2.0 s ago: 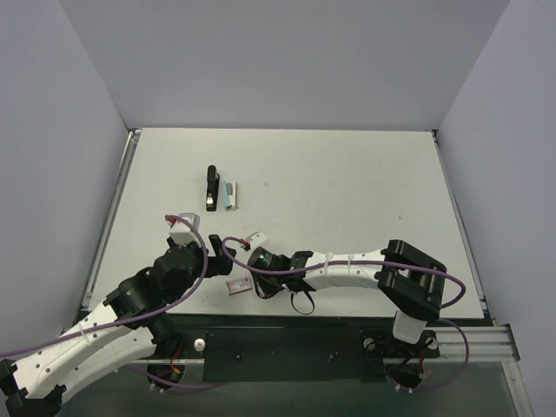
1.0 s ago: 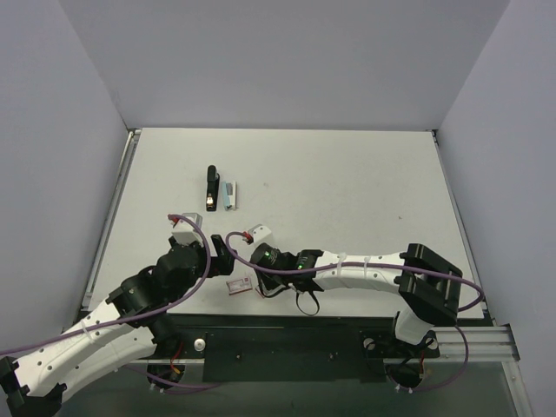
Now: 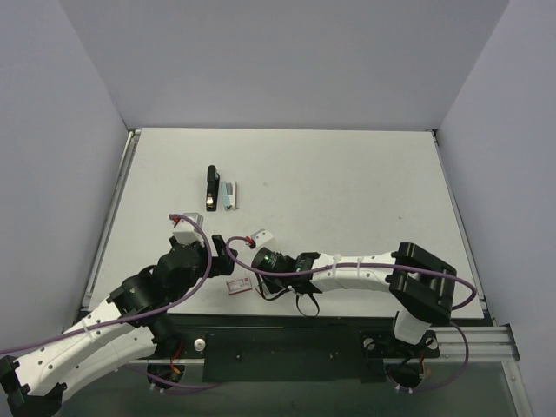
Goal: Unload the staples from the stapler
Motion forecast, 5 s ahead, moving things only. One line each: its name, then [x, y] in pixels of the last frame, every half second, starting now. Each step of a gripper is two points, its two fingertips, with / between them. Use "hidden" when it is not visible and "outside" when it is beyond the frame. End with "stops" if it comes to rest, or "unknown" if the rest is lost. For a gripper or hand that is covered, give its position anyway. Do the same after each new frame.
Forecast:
robot's right gripper: [269, 281]/[269, 281] [270, 281]/[270, 281] [269, 280]/[269, 280] [269, 281]/[269, 281] [269, 281]/[269, 281] [269, 282]/[269, 282] [268, 283]/[270, 281] [268, 283]/[270, 281] [268, 281]/[268, 281] [275, 260]/[279, 259] [333, 257]/[349, 257]

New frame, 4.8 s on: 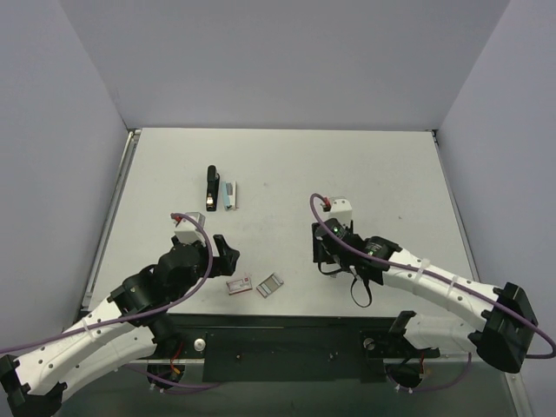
robot's right gripper: [317, 249]/[331, 247] [341, 269]/[357, 271] [326, 269]/[342, 269] [320, 267]/[335, 268] [317, 278]/[333, 277] [321, 277]/[333, 277] [324, 276]/[329, 276] [323, 277]/[324, 277] [297, 268]/[298, 268] [274, 281]/[275, 281] [267, 281]/[268, 280]

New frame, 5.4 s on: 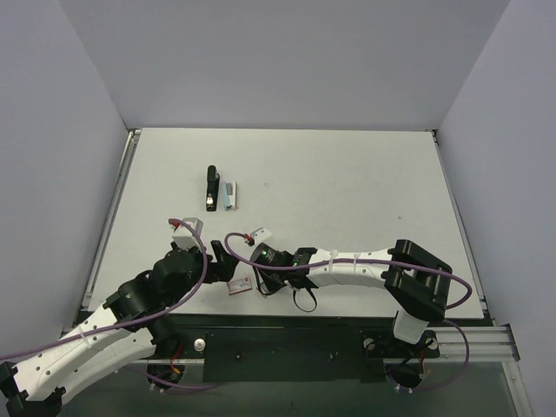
robot's left gripper: [212, 257]/[238, 259] [212, 257]/[238, 259] [212, 258]/[239, 259] [213, 258]/[239, 259] [213, 263]/[237, 262] [223, 278]/[223, 278] [223, 281]/[223, 281] [222, 283]/[222, 283] [223, 284]/[223, 284] stops
robot's right gripper: [268, 281]/[269, 281] [267, 281]/[269, 281] [267, 281]/[269, 280] [266, 282]/[270, 280] [270, 274]/[278, 270] [285, 272]/[292, 269] [282, 277]/[286, 276] [277, 277]/[281, 276] [278, 277]/[280, 276] [276, 278]/[278, 277] [276, 279]/[276, 279]

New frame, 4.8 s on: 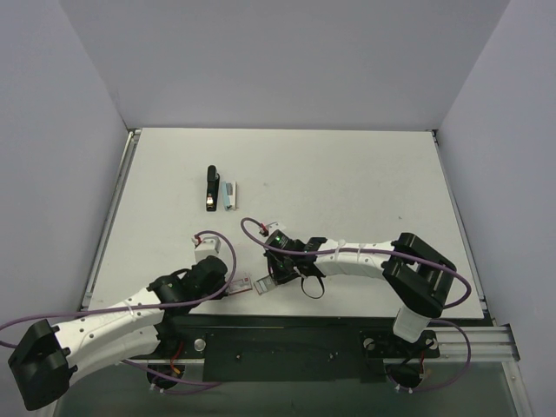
small tray of staples: [267, 283] [266, 281] [265, 280] [262, 279] [259, 278] [255, 279] stops
silver strip of staples: [272, 281] [271, 280] [270, 278] [268, 277] [264, 276] [260, 277] hidden hidden hidden hidden hidden
robot's right gripper: [276, 279]/[276, 279] [276, 276]/[276, 276] [275, 275]/[275, 275] [273, 275]/[273, 275] [270, 274]/[270, 274] [267, 274]/[267, 274] [259, 278]/[259, 278] [255, 278]/[256, 278] [257, 272]/[259, 272] [268, 273]/[268, 273] [267, 275]/[267, 275]

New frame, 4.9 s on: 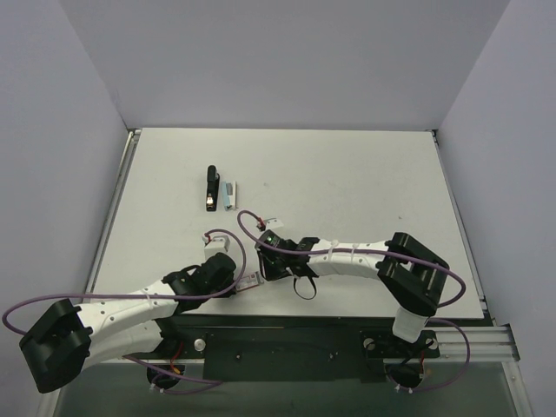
robot's right gripper: [267, 274]/[267, 274] [267, 273]/[271, 273] [261, 273]/[271, 273] [250, 275]/[262, 275] [244, 275]/[255, 275] [244, 276]/[255, 276] [263, 278]/[274, 278] [276, 277]/[276, 277] [262, 281]/[262, 281] stops

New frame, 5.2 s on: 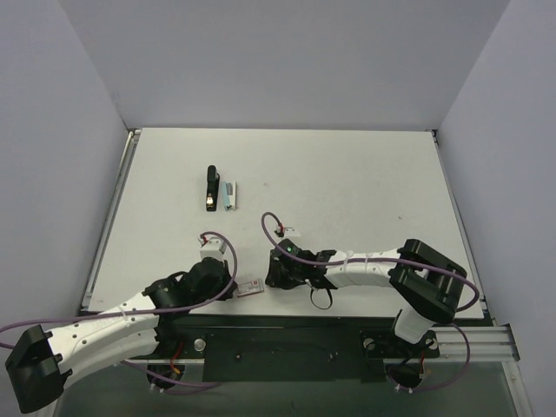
red and white staple box sleeve: [249, 288] [249, 288] [249, 288] [249, 288] hidden hidden hidden hidden hidden hidden [278, 283]
robot's left gripper: [236, 285]/[236, 285] [223, 288]/[228, 288] [207, 276]/[226, 273] [200, 273]/[219, 268] [200, 272]/[219, 268] [199, 273]/[219, 268] [198, 274]/[218, 270] [197, 274]/[217, 270] [197, 275]/[217, 270] [200, 274]/[221, 269] [214, 268]/[239, 266]
robot's right gripper: [268, 282]/[271, 281] [268, 285]/[289, 282] [246, 294]/[273, 287] [235, 290]/[264, 282] [231, 290]/[260, 282] [233, 291]/[260, 282] [237, 290]/[258, 283] [239, 289]/[255, 284] [239, 289]/[256, 283] [252, 286]/[278, 279] [287, 259]/[316, 255]

